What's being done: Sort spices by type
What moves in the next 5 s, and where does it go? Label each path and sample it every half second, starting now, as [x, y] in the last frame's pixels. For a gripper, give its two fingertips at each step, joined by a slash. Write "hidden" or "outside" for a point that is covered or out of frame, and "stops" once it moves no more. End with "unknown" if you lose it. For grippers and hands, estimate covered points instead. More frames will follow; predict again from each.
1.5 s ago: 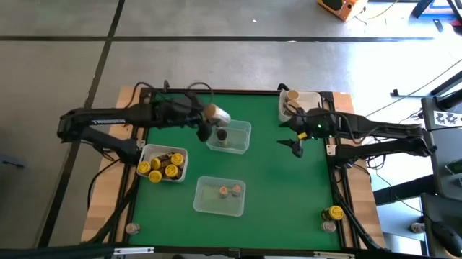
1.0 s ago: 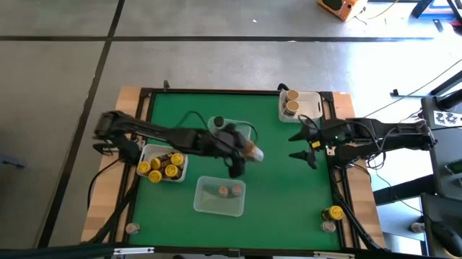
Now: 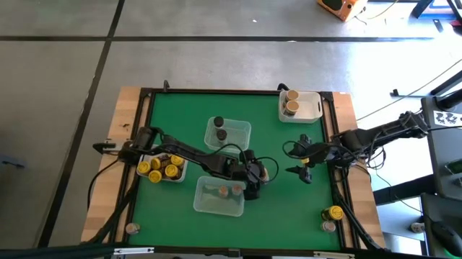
white spice jar with tan lid: [263, 176] [263, 176] [263, 176] [263, 176] [263, 176] [265, 172] [284, 136] [294, 108] [296, 104] [299, 108] [303, 109]
robot's left gripper: [261, 169]/[263, 183] [258, 165]/[257, 184] [237, 166]/[236, 185] [224, 157]/[225, 176] [225, 152]/[226, 171] [226, 147]/[227, 166] stops
robot's right gripper: [286, 171]/[287, 156] [277, 173]/[278, 158] [263, 174]/[264, 159] [263, 180]/[263, 163] [261, 182]/[262, 167] [262, 178]/[262, 165] [277, 141]/[284, 128] [297, 102]/[309, 94] [302, 98]/[315, 93] [301, 105]/[313, 101] [299, 108]/[312, 103]

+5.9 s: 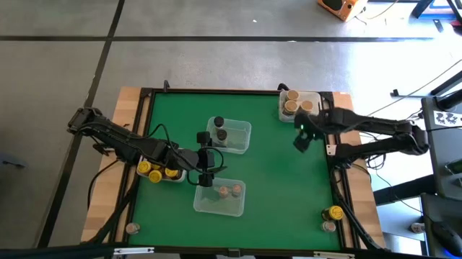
dark spice jar with yellow lid: [333, 214] [333, 214] [333, 214] [333, 214] hidden hidden [276, 183] [259, 175] [243, 168] [240, 166] [224, 157]
robot's left gripper: [226, 147]/[227, 166] [227, 147]/[227, 166] [228, 147]/[229, 166] [228, 147]/[229, 166] [228, 147]/[229, 166] [227, 147]/[229, 166] [224, 149]/[226, 168] [228, 156]/[229, 170] [235, 164]/[235, 166] [235, 164]/[235, 164] [209, 161]/[209, 161]
robot's right gripper: [298, 140]/[309, 129] [309, 174]/[317, 161] [325, 198]/[336, 186] [331, 214]/[342, 202] [332, 221]/[342, 207] [330, 217]/[336, 208] [286, 190]/[289, 179] [261, 174]/[262, 162] [248, 173]/[250, 161] [239, 172]/[241, 159] [224, 164]/[225, 151]

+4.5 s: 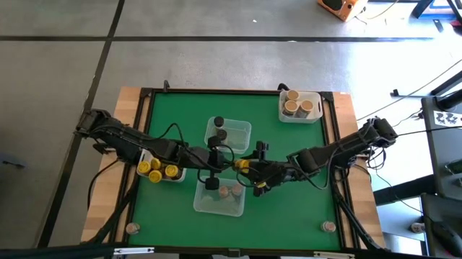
dark spice jar with yellow lid: [240, 166] [224, 157] [212, 153] [211, 155] [215, 159] [215, 159] [215, 159] [215, 159] [215, 159] [205, 154] [193, 148]
robot's left gripper: [235, 164]/[235, 164] [209, 161]/[209, 161] [194, 147]/[194, 147] [199, 141]/[199, 145] [201, 142]/[202, 151] [201, 145]/[202, 154] [214, 154]/[214, 163] [218, 149]/[220, 163] [216, 153]/[219, 166] [216, 155]/[218, 166] [206, 149]/[208, 160]
robot's right gripper: [239, 172]/[241, 159] [224, 164]/[225, 151] [208, 158]/[209, 146] [207, 158]/[207, 147] [214, 164]/[215, 152] [220, 165]/[220, 151] [248, 166]/[249, 151] [254, 166]/[255, 152] [254, 168]/[255, 154] stops

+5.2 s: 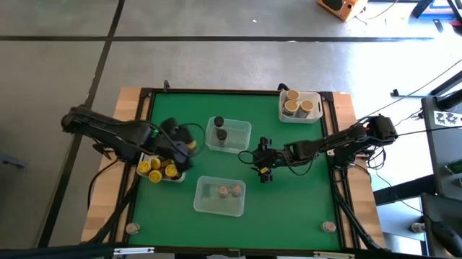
dark spice jar with yellow lid: [188, 146] hidden hidden hidden hidden hidden hidden hidden hidden [151, 153] [151, 153]
robot's left gripper: [192, 140]/[196, 150] [165, 140]/[171, 149] [154, 142]/[161, 151] [156, 146]/[163, 154] [154, 147]/[163, 157] [160, 145]/[168, 156] [171, 147]/[177, 158] [192, 155]/[194, 169] [198, 164]/[199, 178] [165, 196]/[169, 210] [144, 214]/[148, 228]

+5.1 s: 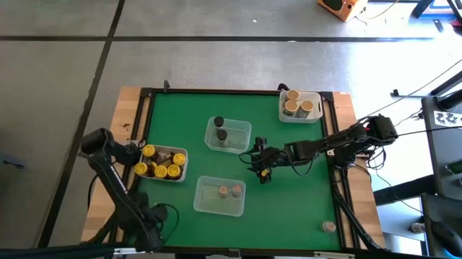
robot's left gripper: [142, 216]/[145, 231] [130, 227]/[129, 242] [130, 222]/[129, 237] [131, 224]/[131, 233] [146, 221]/[149, 229] [180, 215]/[182, 223] [203, 189]/[205, 197] [206, 187]/[207, 195] [206, 185]/[208, 196] [204, 172]/[205, 184] [204, 149]/[206, 161]

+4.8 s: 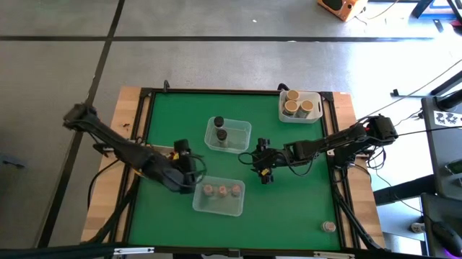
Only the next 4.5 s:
small shaker with pink spice: [328, 227] [328, 227] [328, 227] hidden hidden hidden hidden [255, 194] [229, 195] hidden
robot's left gripper: [204, 159]/[205, 171] [201, 134]/[205, 146] [201, 130]/[206, 142] [201, 130]/[205, 142] [201, 129]/[206, 141] [201, 129]/[206, 141] [201, 129]/[206, 141] [200, 131]/[205, 142] stops
robot's right gripper: [250, 169]/[250, 155] [266, 177]/[265, 163] [294, 202]/[295, 188] [316, 225]/[318, 209] [327, 232]/[328, 216] [328, 234]/[329, 221] [313, 224]/[314, 215] [258, 198]/[258, 188] [229, 200]/[227, 189] [232, 201]/[230, 192]

